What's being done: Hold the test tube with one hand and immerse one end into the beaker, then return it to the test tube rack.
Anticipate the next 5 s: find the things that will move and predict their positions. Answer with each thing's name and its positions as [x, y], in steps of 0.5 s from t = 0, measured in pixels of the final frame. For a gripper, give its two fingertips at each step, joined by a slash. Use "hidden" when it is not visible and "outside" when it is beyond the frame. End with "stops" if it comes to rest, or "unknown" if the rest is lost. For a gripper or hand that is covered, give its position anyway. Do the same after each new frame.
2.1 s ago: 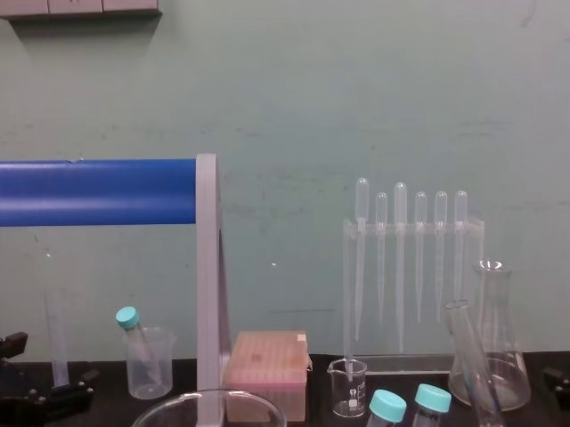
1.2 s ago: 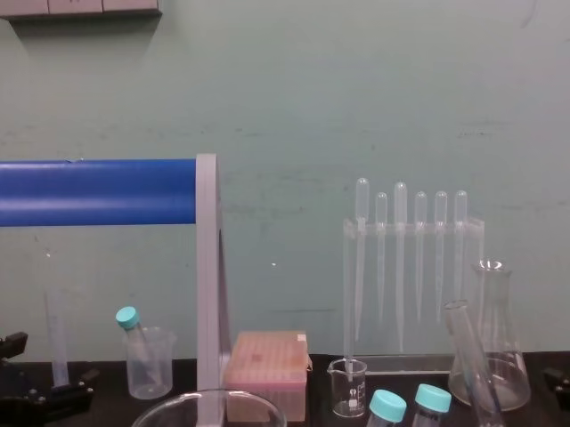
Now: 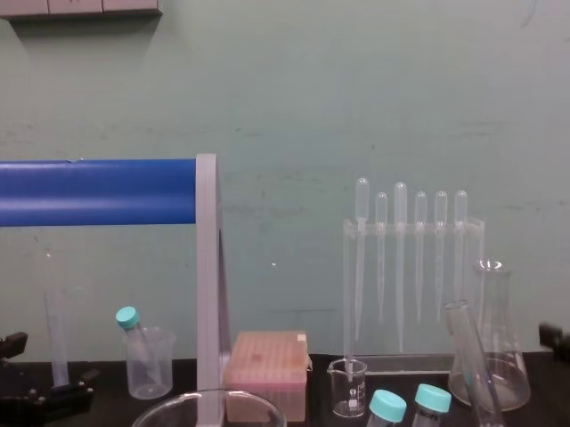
glass test tube: [489, 420] [489, 420] [489, 420] [489, 420] [489, 420] [489, 420] [489, 420] [489, 419] [490, 419] [494, 357] [498, 295]
right gripper: [559, 350]/[543, 334] [515, 340]/[518, 316] [472, 330]/[492, 298] [433, 329]/[469, 291] [421, 351]/[459, 314] [418, 351]/[458, 316] [420, 348]/[456, 317] [427, 342]/[451, 320] [434, 336]/[446, 324] [448, 267]/[461, 258] [462, 199]/[475, 193]

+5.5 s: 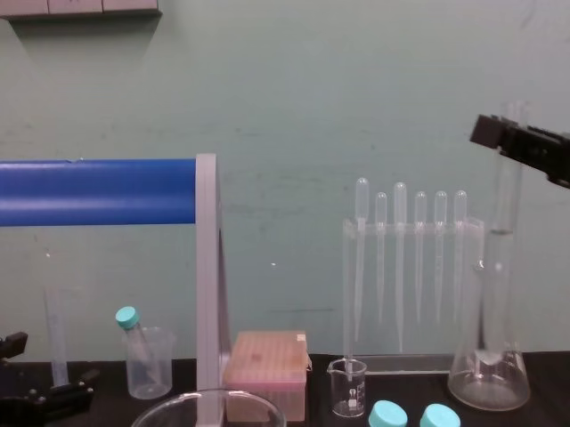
glass test tube: [502, 233] [445, 240] [435, 241] [393, 224] [340, 204] [288, 185] [218, 238] [202, 317] [192, 358] [196, 386] [198, 393]
right gripper: [476, 130]/[490, 127] [423, 142]/[436, 141] [414, 144]/[427, 142] [372, 121]/[385, 120] [319, 94]/[332, 94] [266, 67]/[280, 68] [177, 109]/[191, 111] [153, 200]/[167, 197] [139, 250]/[152, 243] [141, 283]/[152, 273] [142, 291]/[152, 281]

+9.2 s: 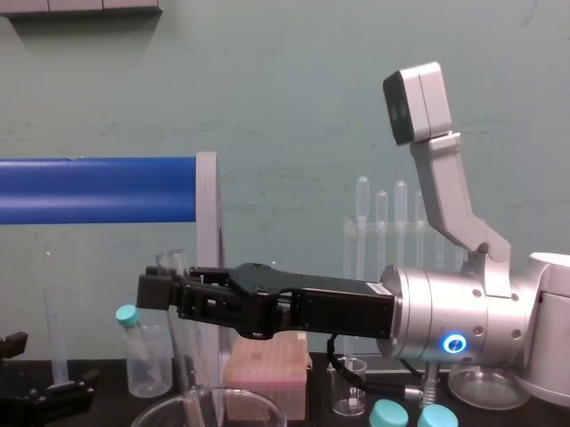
glass test tube: [198, 393] [198, 393] [198, 393] [198, 393] [211, 339] [232, 249] [254, 158] [342, 210] [430, 261] [500, 308] [499, 338]
right gripper: [142, 292]/[152, 281] [142, 292]/[152, 281] [142, 292]/[152, 281] [142, 292]/[152, 281] [159, 233]/[171, 225] [189, 136]/[202, 132] [219, 39]/[232, 39] [305, 96]/[318, 95] [391, 154]/[404, 150] [459, 206]/[471, 201] [454, 239]/[465, 233]

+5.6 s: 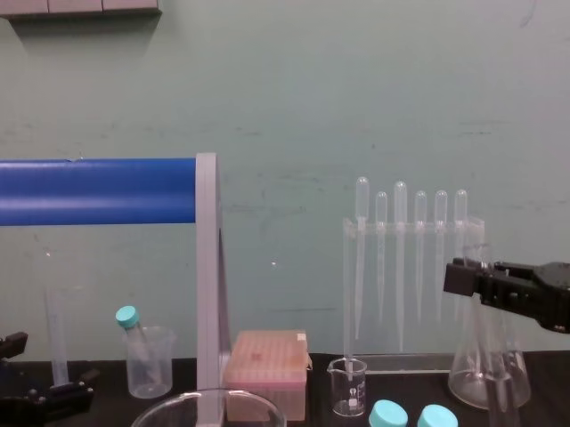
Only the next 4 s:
glass test tube: [498, 375] [494, 402] [493, 408] [493, 410] [493, 419] stops
right gripper: [449, 278]/[459, 271] [444, 312]/[452, 303] [444, 319]/[452, 310] [442, 320]/[452, 310] [437, 310]/[452, 296] [433, 258]/[452, 243] [440, 248]/[462, 230] [464, 299]/[487, 275] [488, 351]/[512, 319]

